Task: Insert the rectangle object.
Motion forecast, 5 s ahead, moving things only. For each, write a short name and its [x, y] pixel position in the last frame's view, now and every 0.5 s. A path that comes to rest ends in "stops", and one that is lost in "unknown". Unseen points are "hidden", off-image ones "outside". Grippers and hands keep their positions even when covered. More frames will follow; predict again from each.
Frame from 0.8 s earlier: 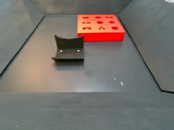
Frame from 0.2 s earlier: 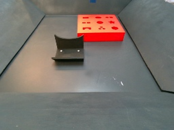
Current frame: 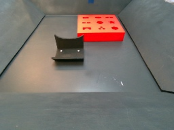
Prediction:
blue rectangular peg: [91, 2] [85, 4] [79, 5] [79, 6] [80, 8] [81, 8] [84, 8] [85, 9] [86, 9] [84, 9] [83, 9]

